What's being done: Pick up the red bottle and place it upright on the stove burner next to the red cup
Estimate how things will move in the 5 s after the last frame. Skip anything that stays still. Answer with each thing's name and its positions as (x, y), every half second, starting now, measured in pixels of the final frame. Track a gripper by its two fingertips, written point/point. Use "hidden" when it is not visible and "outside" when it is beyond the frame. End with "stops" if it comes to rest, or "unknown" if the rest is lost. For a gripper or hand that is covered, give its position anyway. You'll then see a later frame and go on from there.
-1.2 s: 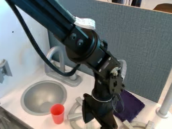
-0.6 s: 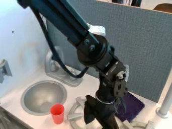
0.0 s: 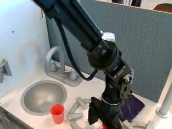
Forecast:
red bottle with yellow label: (105, 128) (105, 128) (104, 128) (99, 119) (93, 109) (90, 103) (91, 105) (90, 104) (89, 105) stops
black robot gripper: (90, 124)/(110, 128) (95, 127)/(112, 128) (99, 128)/(106, 128) (93, 116)/(100, 117) (88, 104)/(94, 106) (84, 94)/(90, 98) (85, 96)/(91, 100) (84, 95)/(90, 99) (83, 96)/(89, 99) (81, 96)/(87, 99) (81, 94)/(93, 100)

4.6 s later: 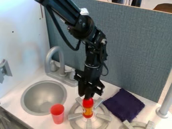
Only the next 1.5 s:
black robot gripper: (81, 96)/(87, 99) (81, 93)/(94, 101) (94, 92)/(110, 105) (124, 115)/(145, 123)

